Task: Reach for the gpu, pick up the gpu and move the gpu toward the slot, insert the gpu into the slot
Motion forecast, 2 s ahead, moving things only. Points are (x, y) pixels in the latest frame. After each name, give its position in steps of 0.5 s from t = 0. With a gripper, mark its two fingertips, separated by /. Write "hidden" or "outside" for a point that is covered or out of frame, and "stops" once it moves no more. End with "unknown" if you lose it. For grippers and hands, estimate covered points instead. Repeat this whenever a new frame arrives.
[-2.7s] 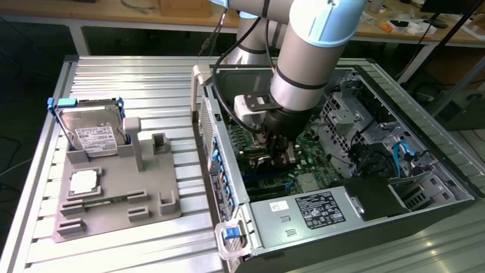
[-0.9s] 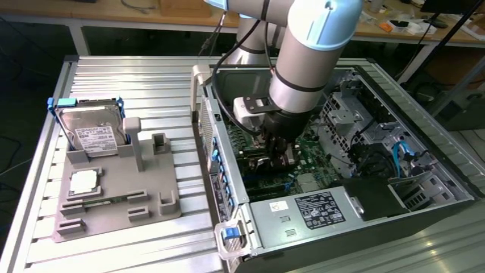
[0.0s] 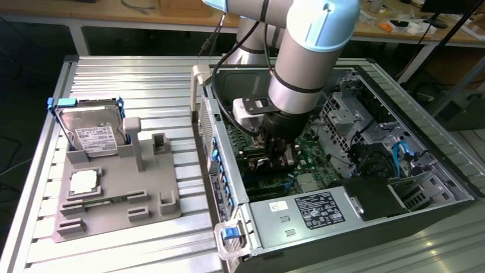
gripper: (266, 160)/(268, 167) (265, 161)/(267, 168) (265, 162)/(267, 169) (265, 159)/(269, 169) (270, 156)/(270, 156)

